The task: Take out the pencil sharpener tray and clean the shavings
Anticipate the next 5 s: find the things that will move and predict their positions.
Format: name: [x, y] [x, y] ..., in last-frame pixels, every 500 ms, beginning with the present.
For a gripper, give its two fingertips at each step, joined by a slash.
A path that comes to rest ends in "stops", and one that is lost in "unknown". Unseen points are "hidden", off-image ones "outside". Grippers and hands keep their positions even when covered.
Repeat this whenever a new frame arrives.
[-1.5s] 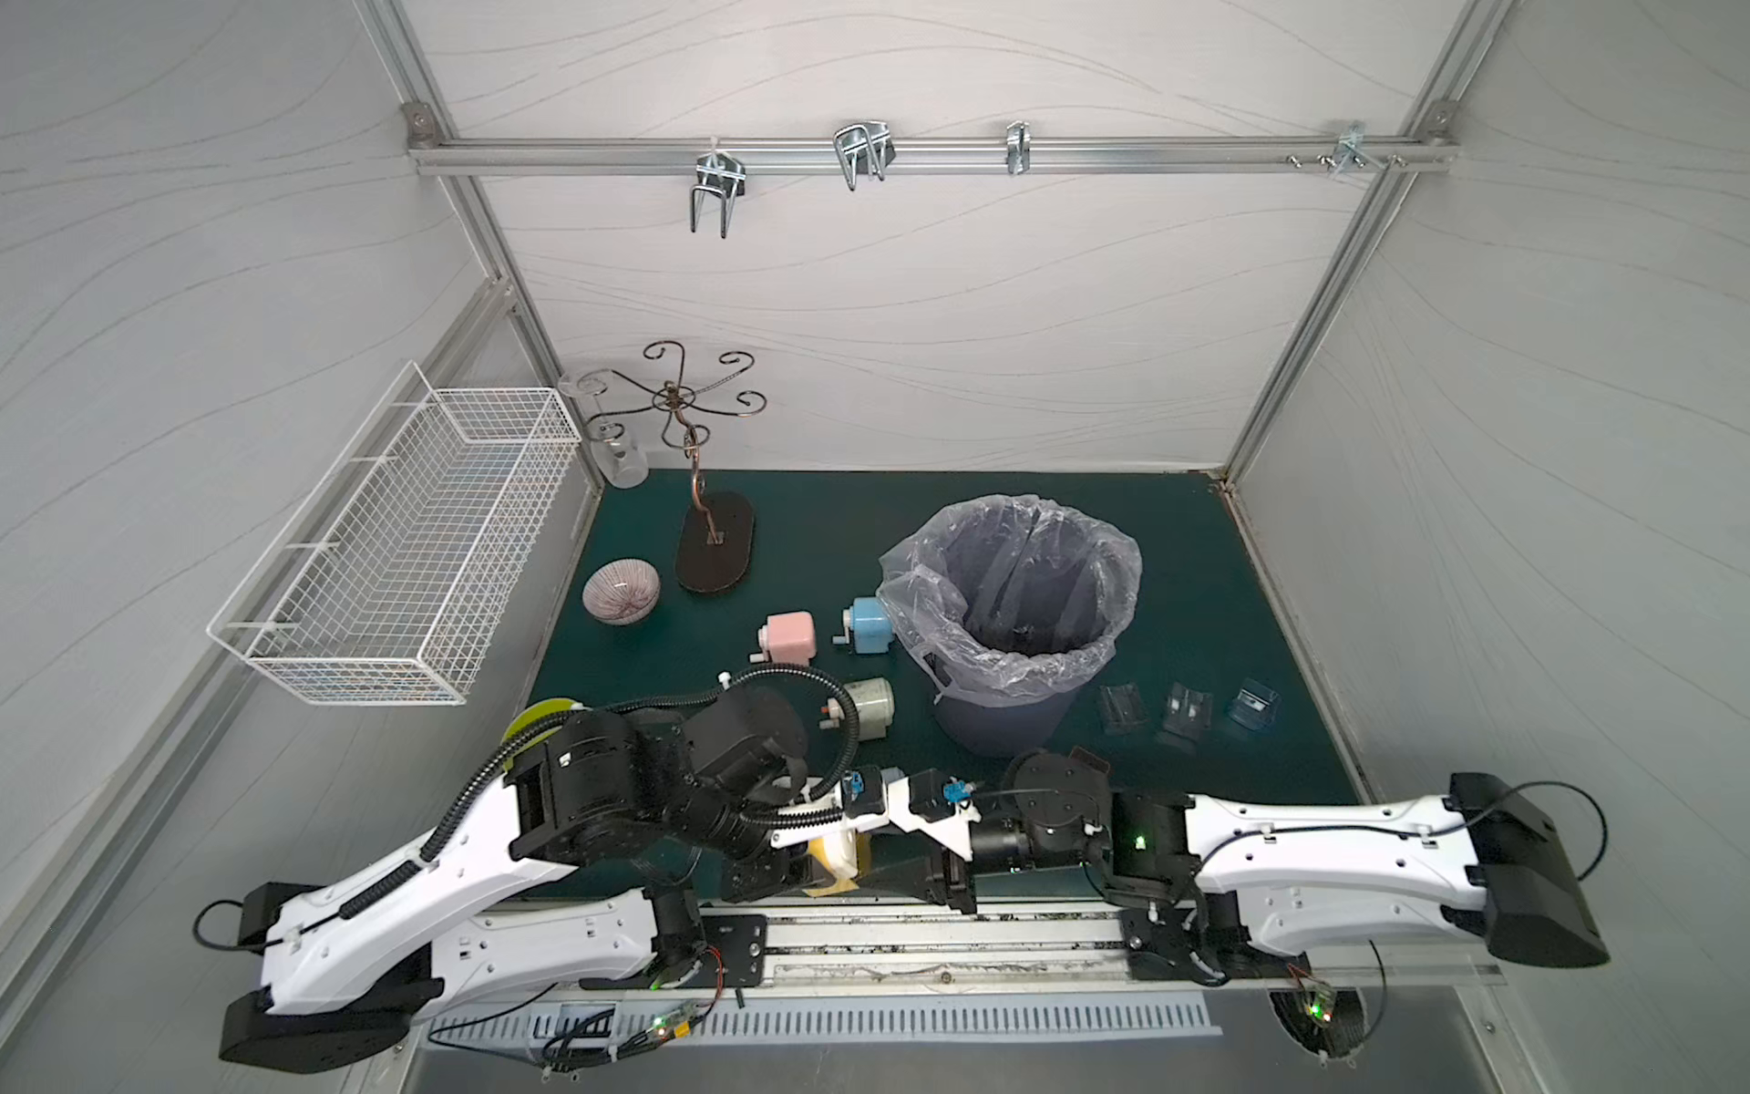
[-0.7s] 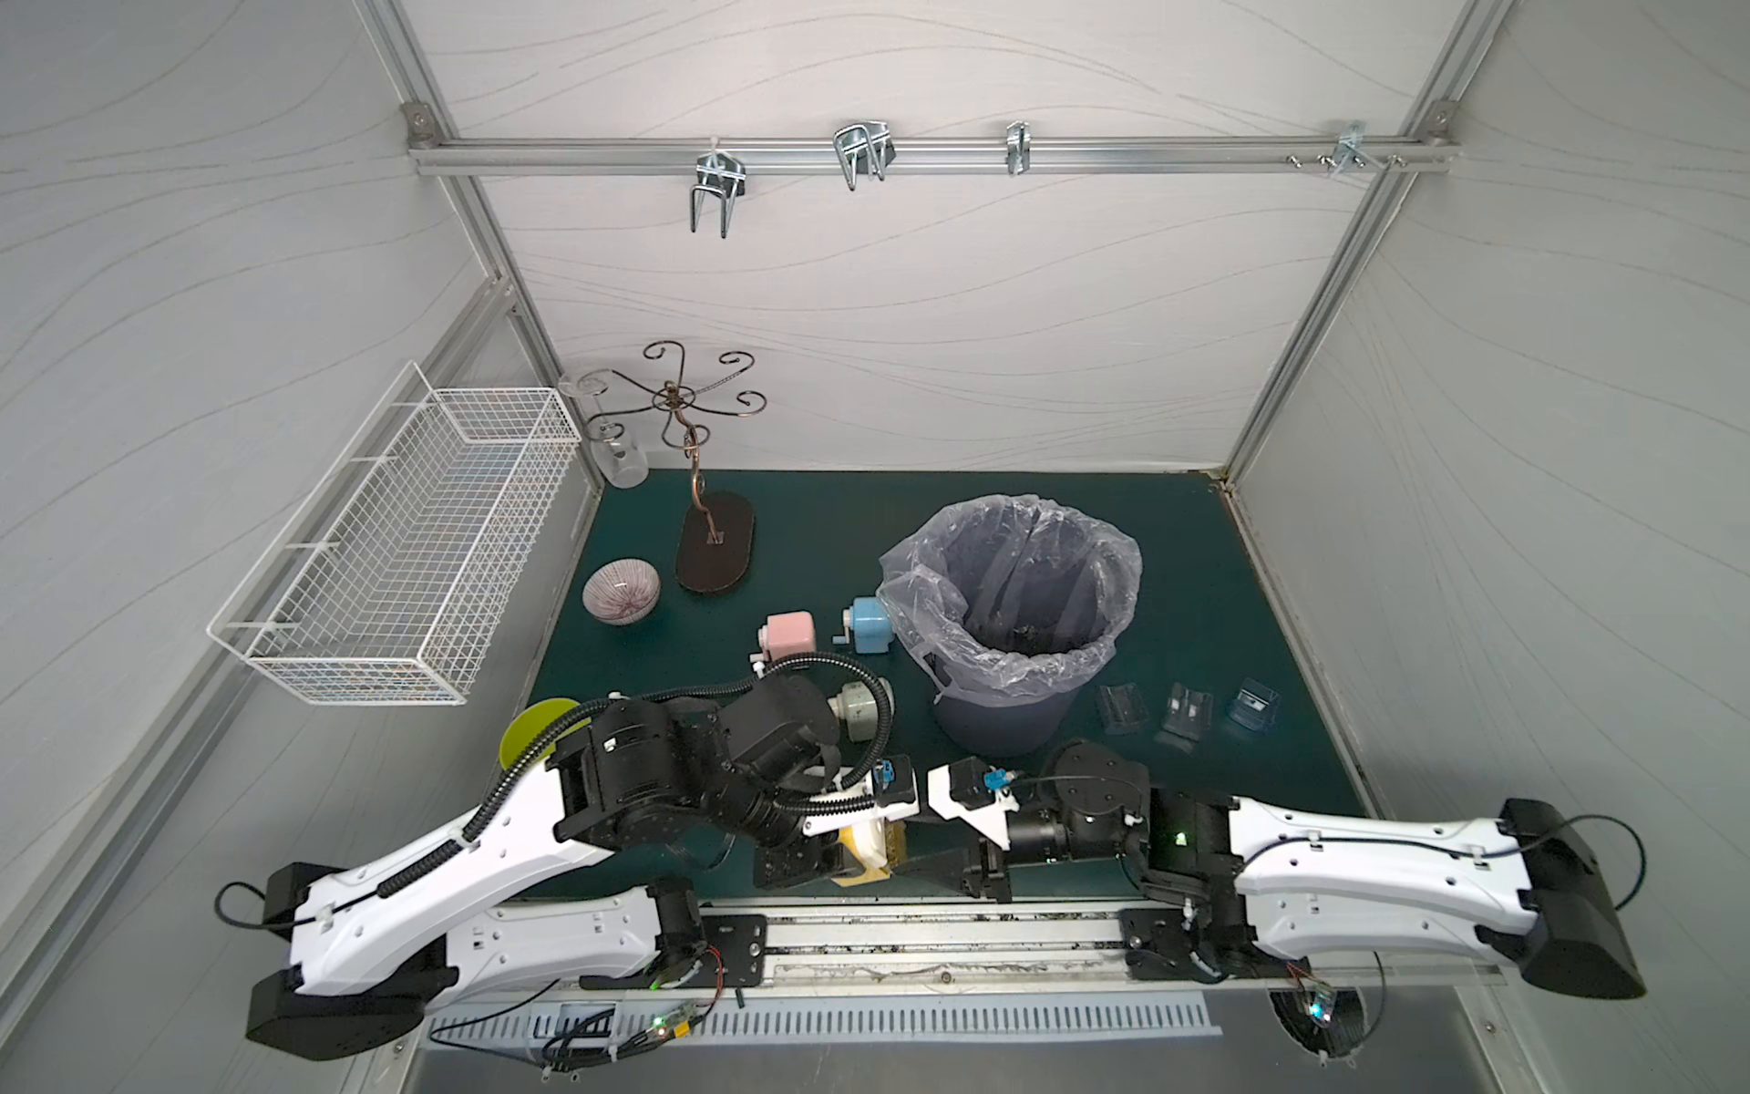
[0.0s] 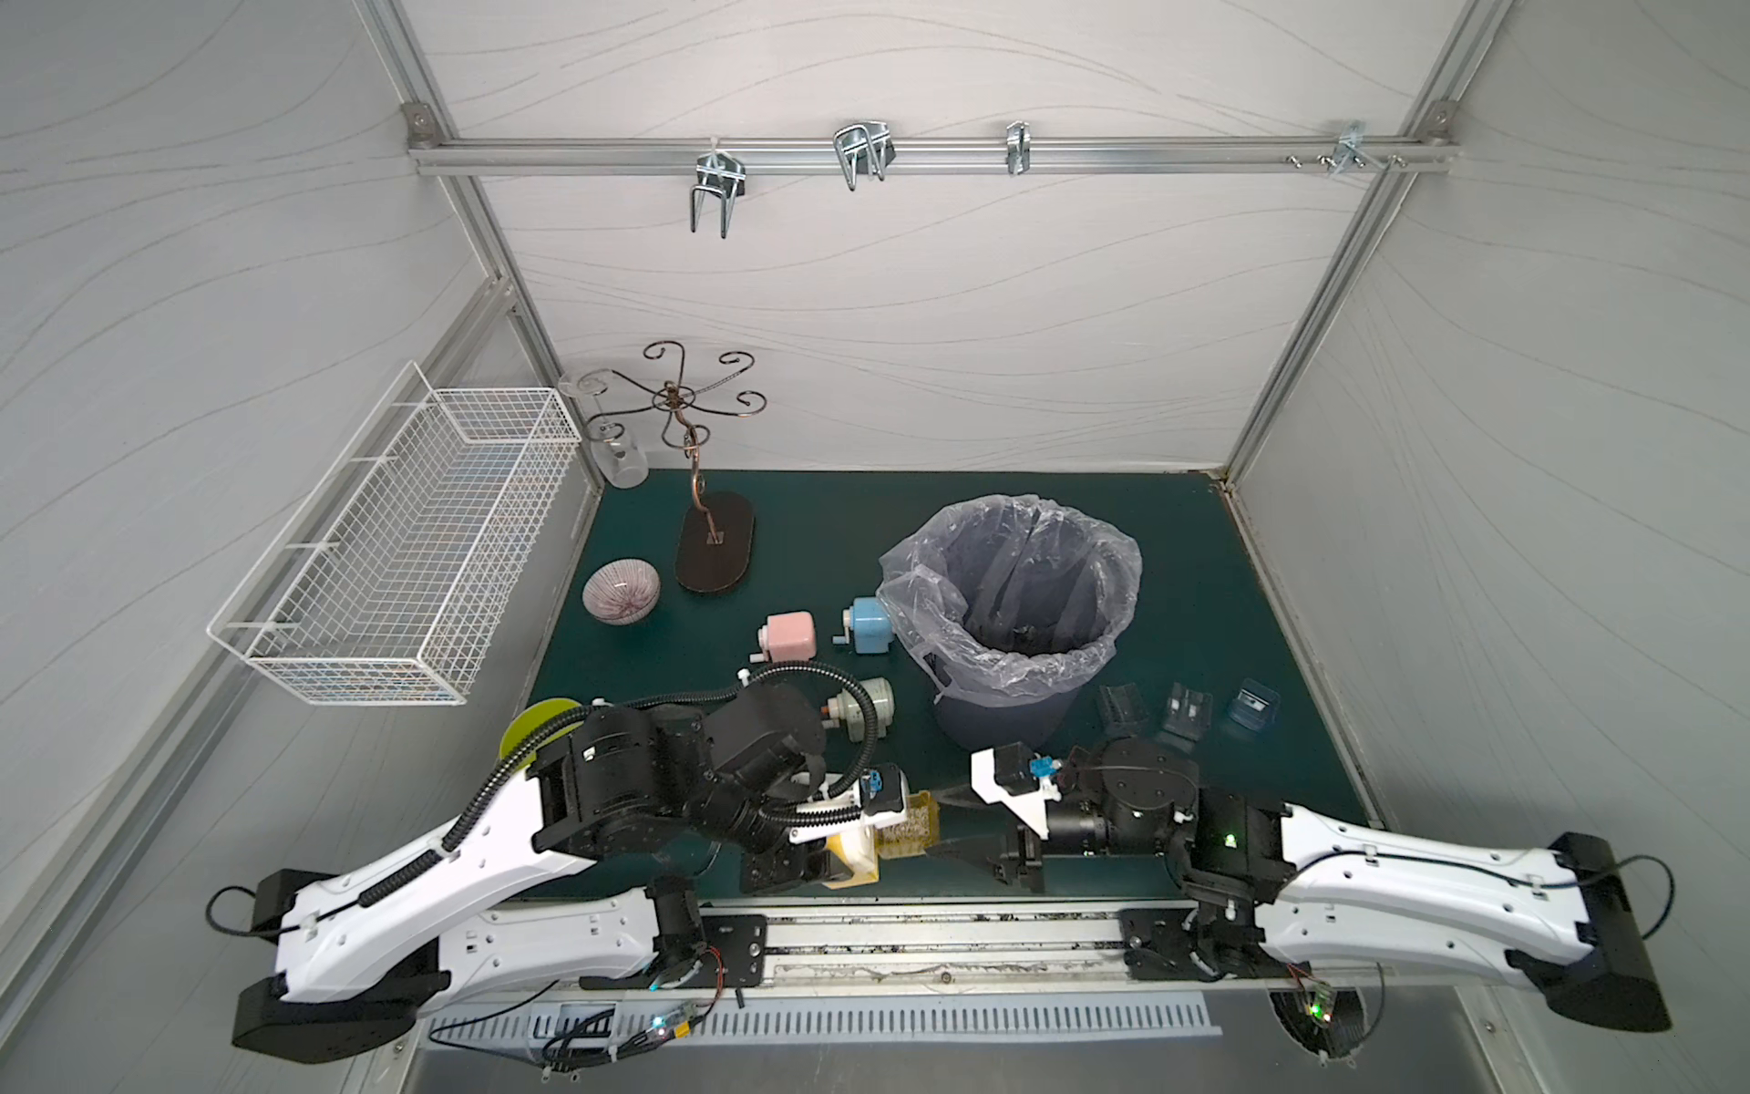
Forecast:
yellow pencil sharpener: [845, 853] [813, 803] [781, 753] [784, 725] [792, 713] [800, 709] [801, 708] [780, 715] [765, 717] stops
translucent yellow shavings tray: [908, 826] [967, 688] [1026, 549] [1019, 554] [1027, 553] [1035, 552] [1060, 524] [1097, 554] [1152, 598] [1187, 624] hidden
left gripper: [839, 872]/[837, 823] [809, 821]/[810, 775] [778, 770]/[783, 726] [783, 742]/[786, 700] [792, 727]/[792, 688] [797, 725]/[797, 686] [798, 725]/[798, 686] [782, 732]/[777, 694] [778, 738]/[764, 696] [781, 730]/[760, 687] [792, 702]/[766, 661]
right gripper: [935, 845]/[930, 796] [989, 704]/[987, 668] [1043, 563]/[1045, 540] [1038, 575]/[1039, 534] [1046, 577]/[1046, 529] [1052, 577]/[1052, 530] [1077, 549]/[1081, 504] [1109, 567]/[1114, 547] [1156, 615]/[1172, 600] [1182, 664]/[1204, 649] [1170, 711]/[1192, 691]

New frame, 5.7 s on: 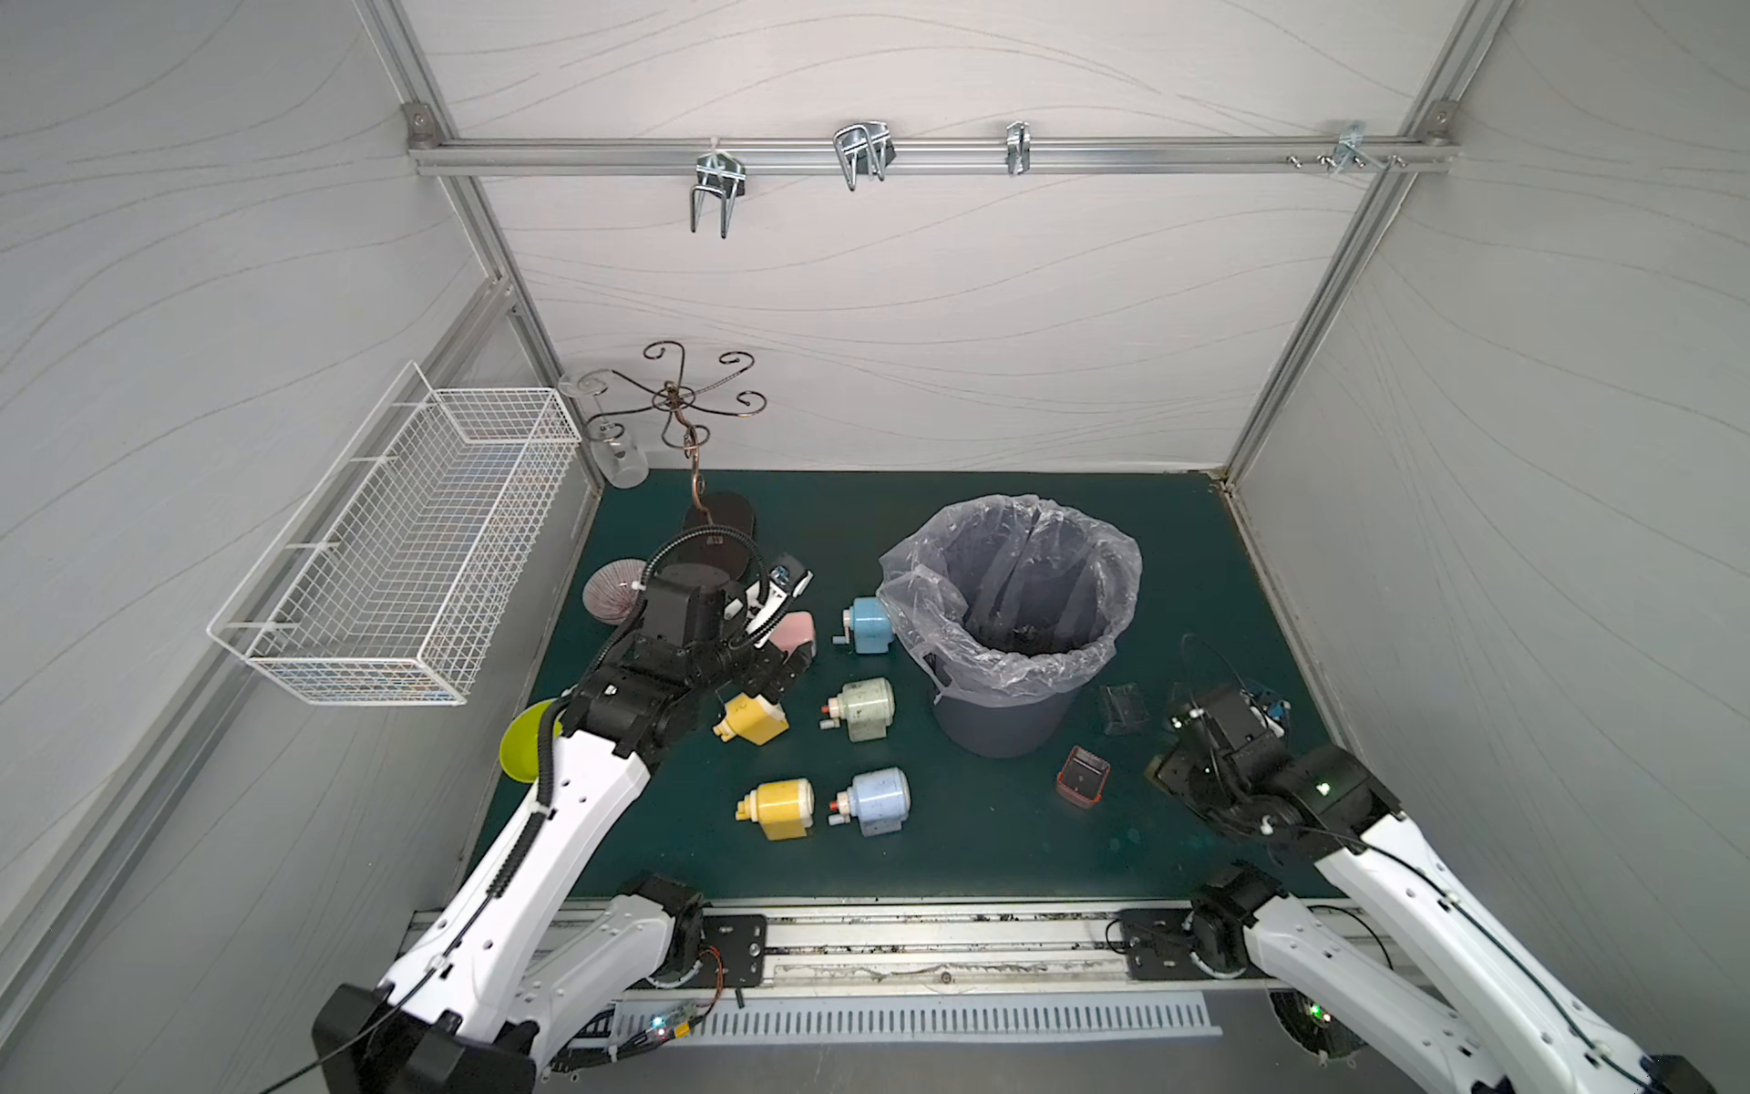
left gripper: [807, 662]/[774, 624] [797, 693]/[786, 648] [793, 725]/[804, 676] [791, 740]/[812, 685] [781, 769]/[815, 718] [758, 816]/[789, 769] [761, 837]/[779, 786] [774, 837]/[782, 784] [779, 831]/[781, 783] stops
right gripper: [1154, 777]/[1176, 749] [1102, 814]/[1121, 783] [1034, 853]/[1050, 815] [1022, 857]/[1038, 819] [1082, 841]/[1098, 796] [1185, 789]/[1179, 739] [1221, 751]/[1205, 706] [1205, 740]/[1193, 703] [1163, 753]/[1152, 714] [1120, 761]/[1096, 710] [1062, 701]/[1042, 668]

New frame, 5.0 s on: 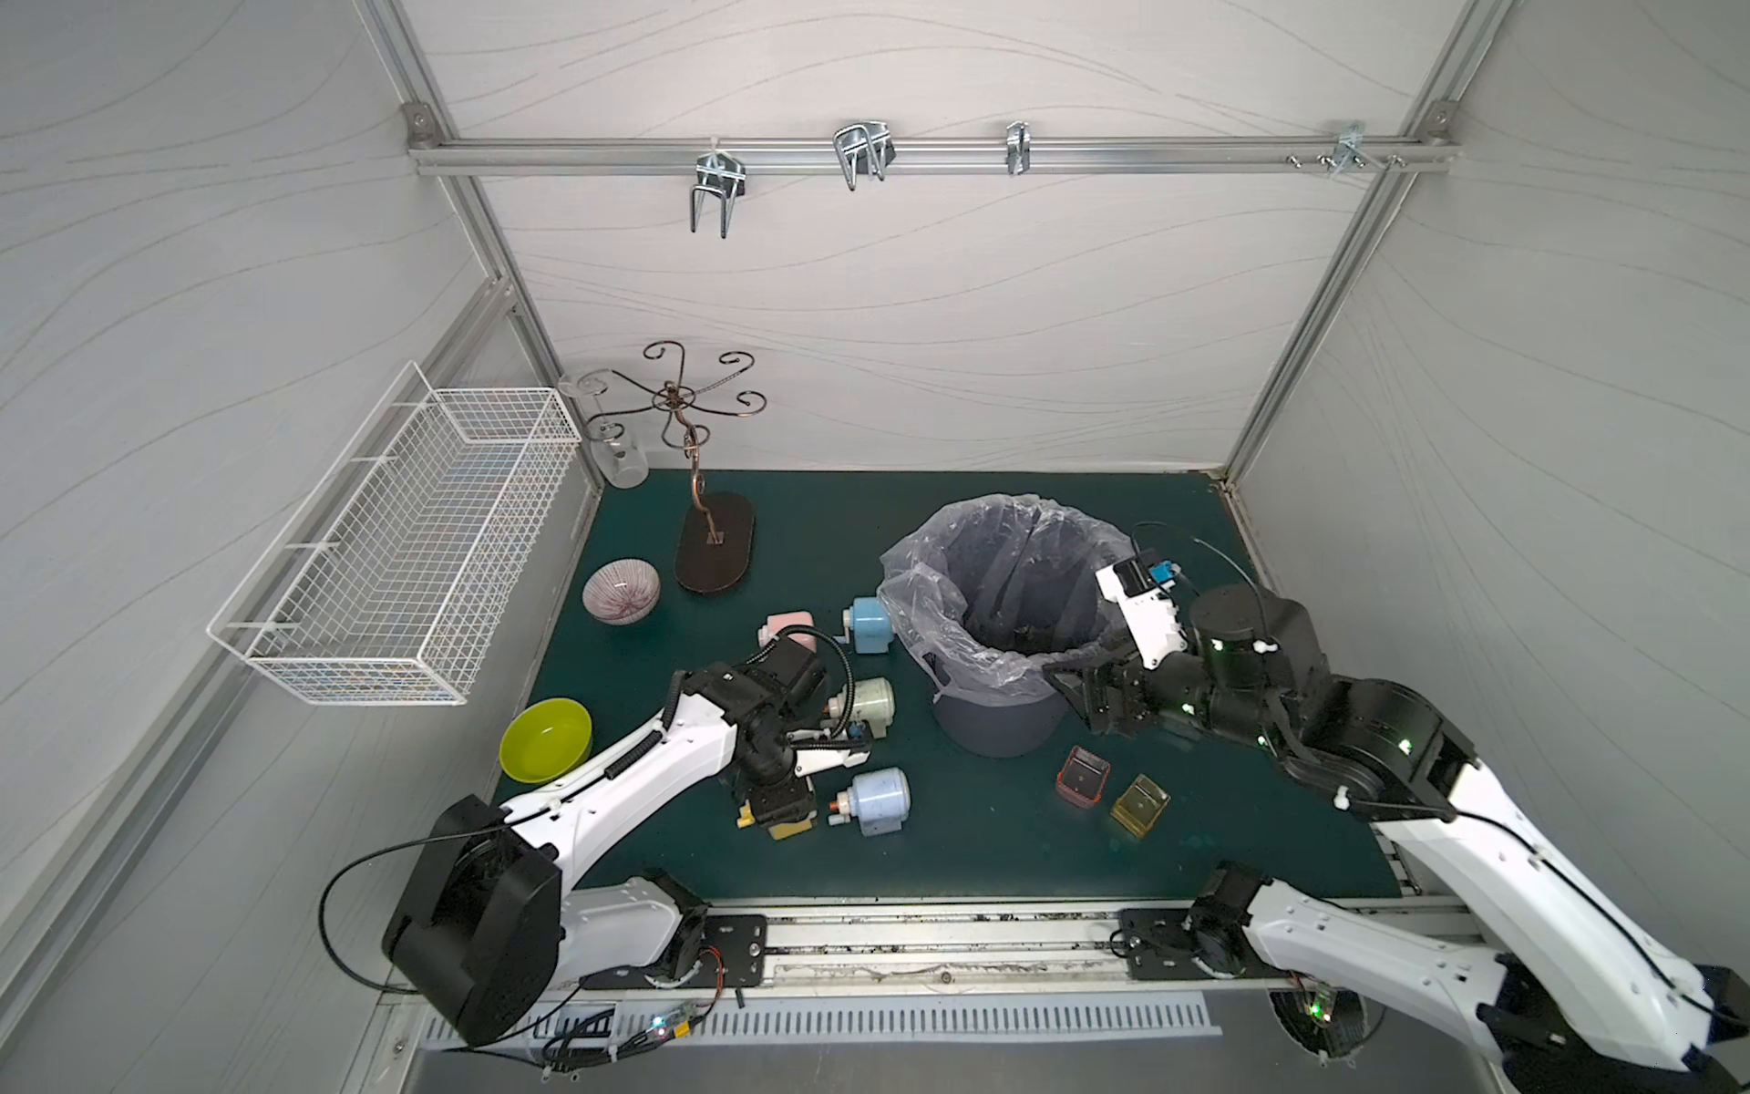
yellow pencil sharpener: [779, 807] [779, 804] [782, 795] [802, 763] [835, 779] [841, 791] [837, 794] [824, 799] [809, 808] stops
translucent yellow shavings tray: hidden hidden hidden hidden [857, 778] [863, 791] [860, 794] [848, 799] [831, 808] stops
left gripper: [787, 820]/[776, 782] [785, 818]/[776, 779] [789, 809]/[779, 771] [803, 778]/[795, 739] [832, 796]/[823, 754] [839, 808]/[828, 764] [835, 810]/[824, 767] [826, 816]/[816, 771] [812, 828]/[805, 781] stops
right gripper: [1061, 700]/[1042, 667] [1071, 706]/[1052, 679] [1069, 709]/[1062, 674] [1011, 738]/[1037, 667] [912, 830]/[929, 733] [877, 831]/[901, 747] [863, 831]/[882, 753] [861, 828]/[879, 757] [859, 842]/[876, 768] [849, 865]/[863, 781] [838, 857]/[849, 783]

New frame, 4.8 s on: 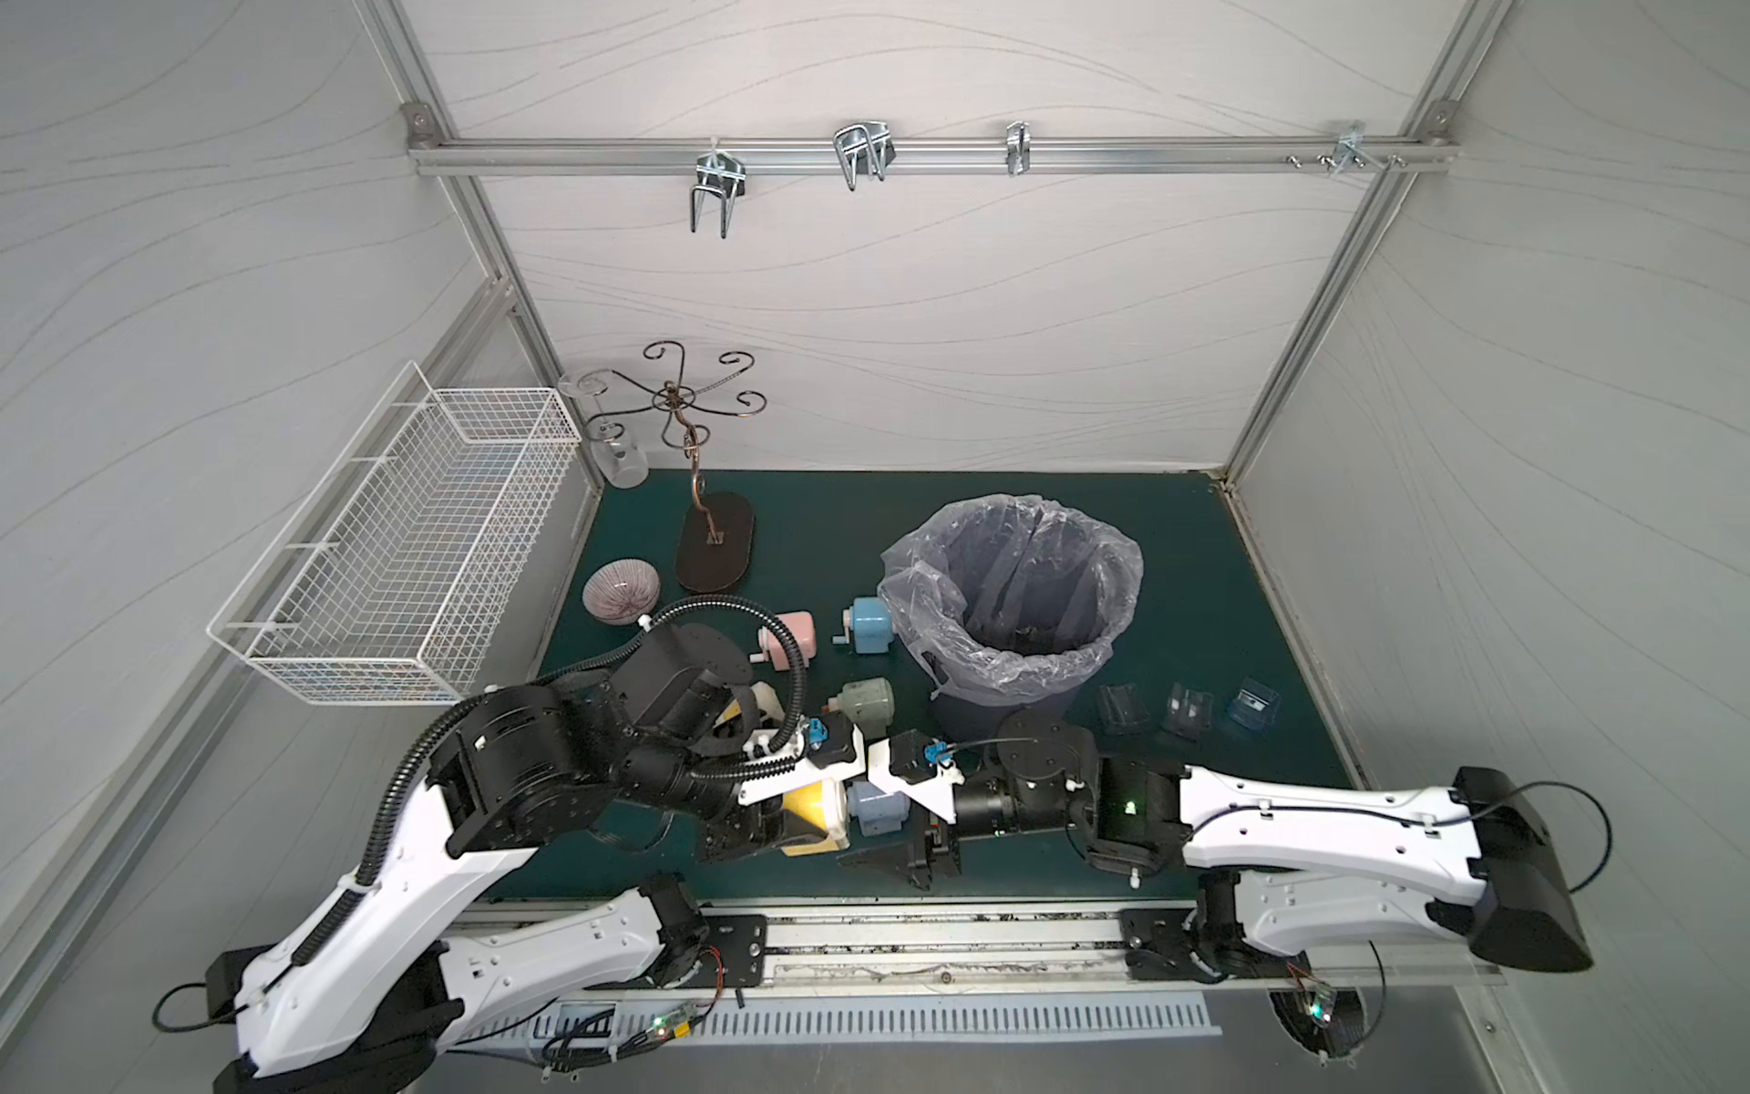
yellow pencil sharpener: [809, 815] [805, 815] [804, 815] [809, 815] [825, 817] [837, 823] [839, 823] [794, 854] [775, 838] [776, 819] [776, 809]
translucent yellow shavings tray: [831, 815] [827, 815] [826, 815] [831, 815] [848, 817] [862, 820] [864, 820] [816, 854] [794, 838] hidden hidden
left gripper: [809, 834]/[804, 788] [805, 834]/[799, 788] [804, 834]/[798, 788] [810, 834]/[804, 788] [828, 836]/[819, 790] [840, 842]/[829, 796] [842, 842]/[831, 796] [786, 876]/[785, 829] [767, 857]/[769, 814] [771, 843]/[772, 796] [776, 836]/[774, 787]
right gripper: [839, 862]/[850, 782] [835, 850]/[846, 784] [834, 848]/[842, 785] [840, 847]/[848, 786] [859, 847]/[864, 789] [876, 851]/[878, 793] [880, 851]/[880, 793] [891, 815]/[911, 734] [963, 759]/[985, 735] [984, 755]/[1012, 730] [997, 758]/[1029, 721]

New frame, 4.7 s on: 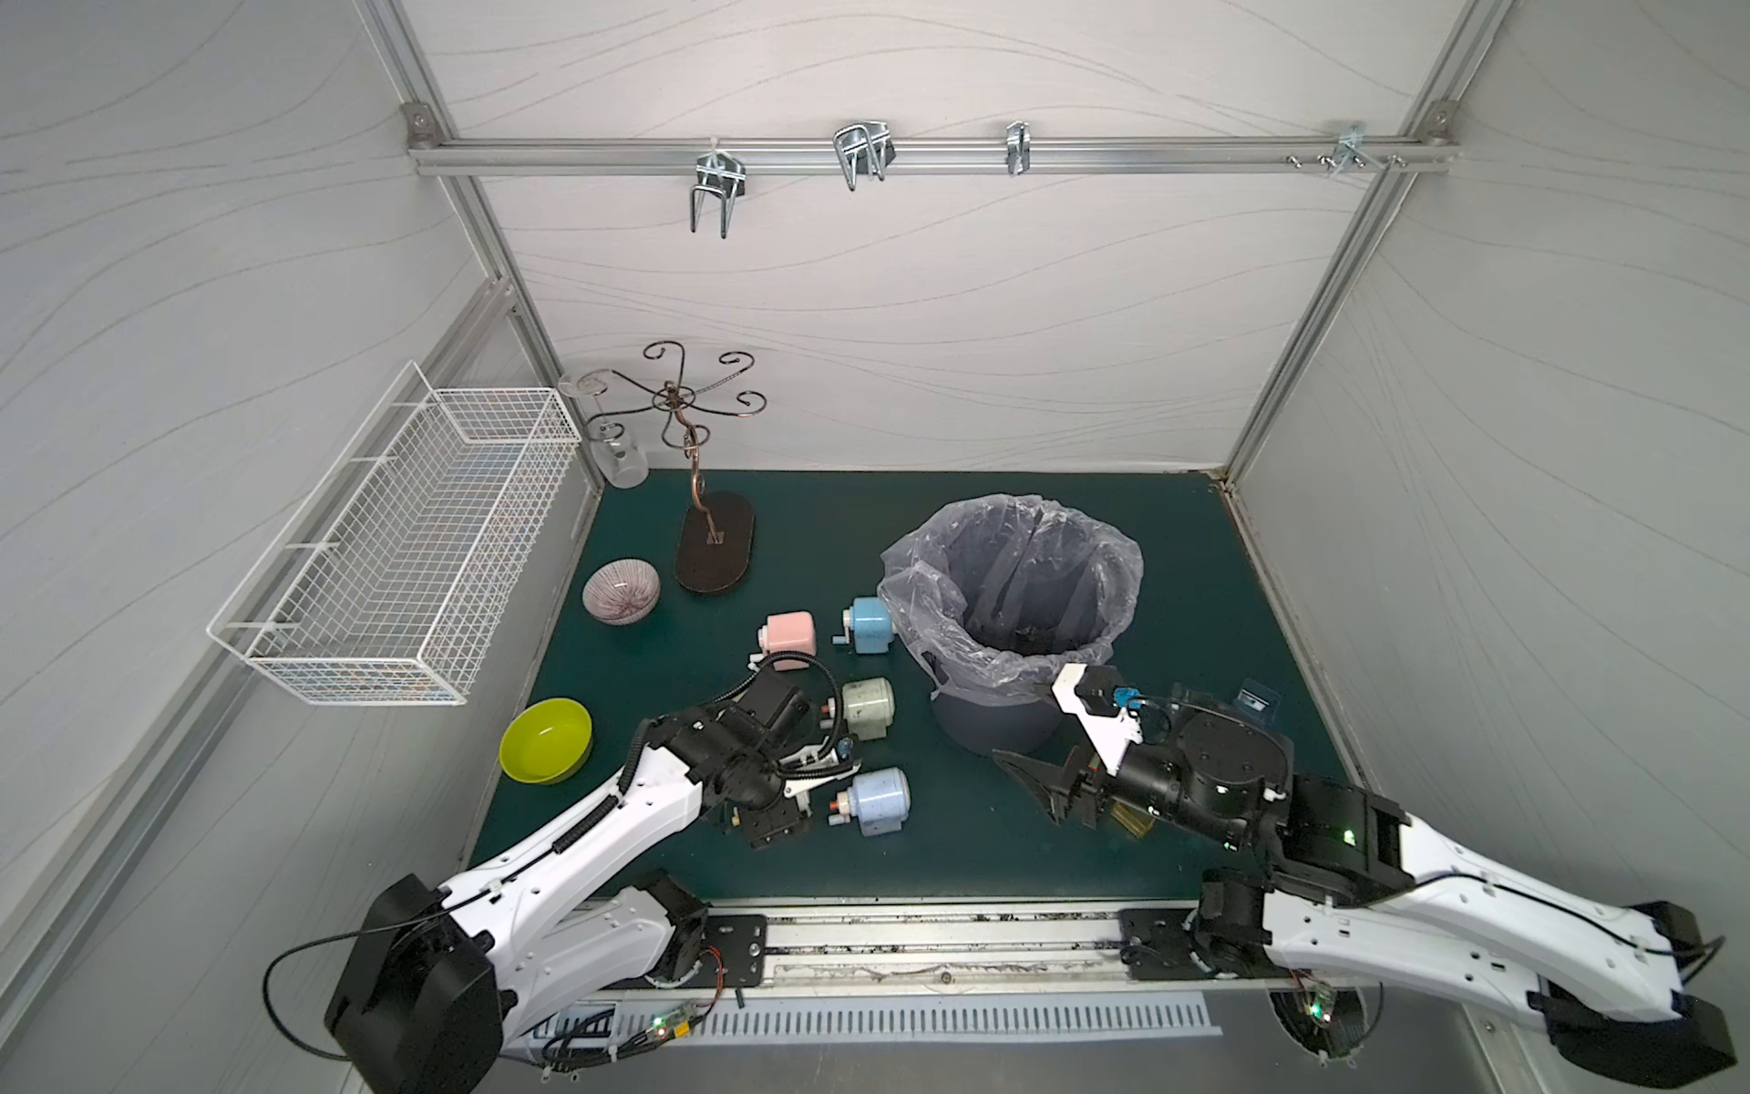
yellow pencil sharpener: [776, 810] [776, 808] [776, 807] [781, 798] [788, 783] [811, 782] [829, 804] stops
translucent yellow shavings tray: hidden hidden hidden hidden [812, 774] [833, 779] [852, 802] [860, 812] stops
left gripper: [774, 837]/[774, 788] [777, 835]/[774, 787] [781, 832]/[774, 785] [784, 822]/[775, 776] [786, 805]/[778, 761] [808, 803]/[801, 759] [829, 824]/[820, 779] [834, 834]/[824, 788] stops
right gripper: [993, 755]/[1023, 728] [1002, 761]/[1035, 716] [1011, 766]/[1048, 705] [1011, 775]/[1049, 703] [1006, 786]/[1044, 707] [953, 813]/[978, 730] [892, 841]/[905, 756] [871, 845]/[881, 769] [867, 848]/[875, 776] stops

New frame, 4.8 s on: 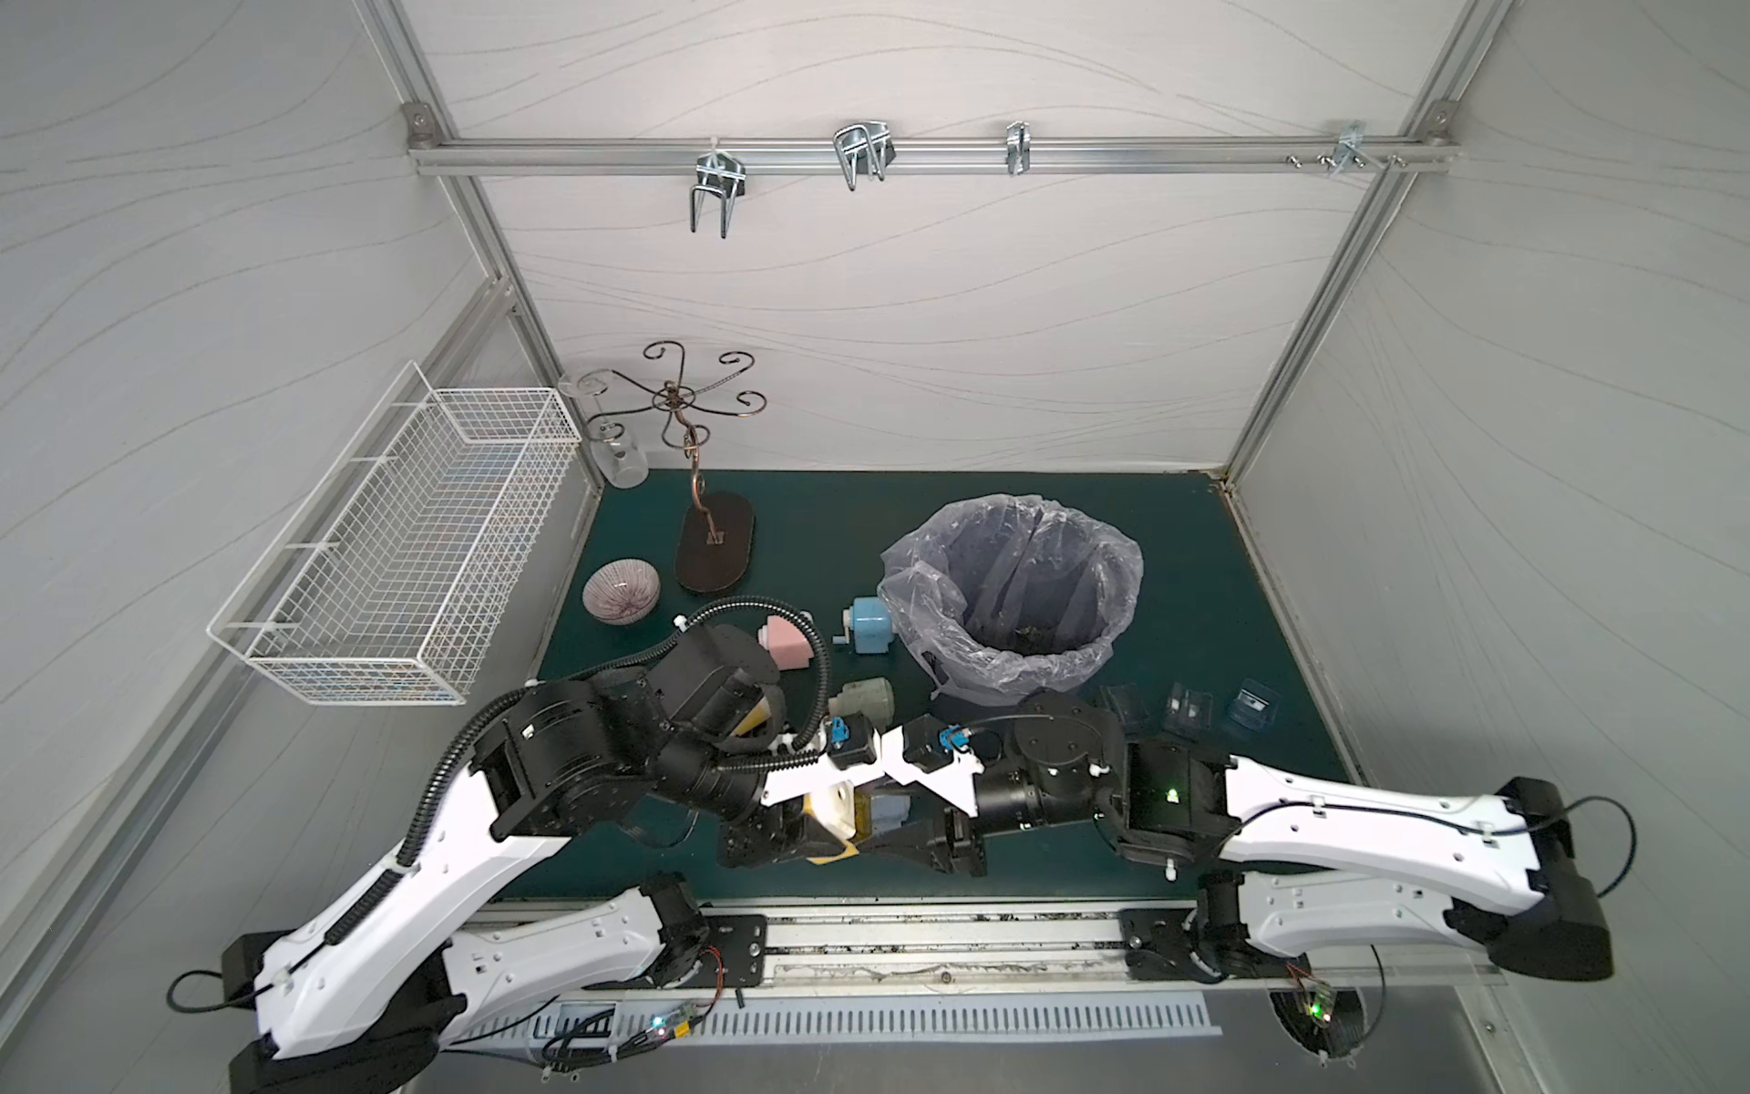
yellow pencil sharpener: [826, 818] [837, 818] [849, 818] [866, 814] [849, 835] [830, 847] stops
translucent yellow shavings tray: [853, 818] [863, 817] [874, 815] [893, 810] [878, 831] [860, 845] [863, 837] stops
left gripper: [820, 840]/[815, 793] [832, 840]/[825, 793] [843, 840]/[835, 793] [859, 836]/[851, 790] [844, 857]/[837, 811] [827, 869]/[821, 823] stops
right gripper: [859, 848]/[864, 785] [868, 846]/[872, 785] [877, 843]/[880, 785] [903, 836]/[908, 782] [935, 794]/[937, 766] [920, 831]/[925, 769] [881, 871]/[891, 782] [862, 863]/[871, 788] stops

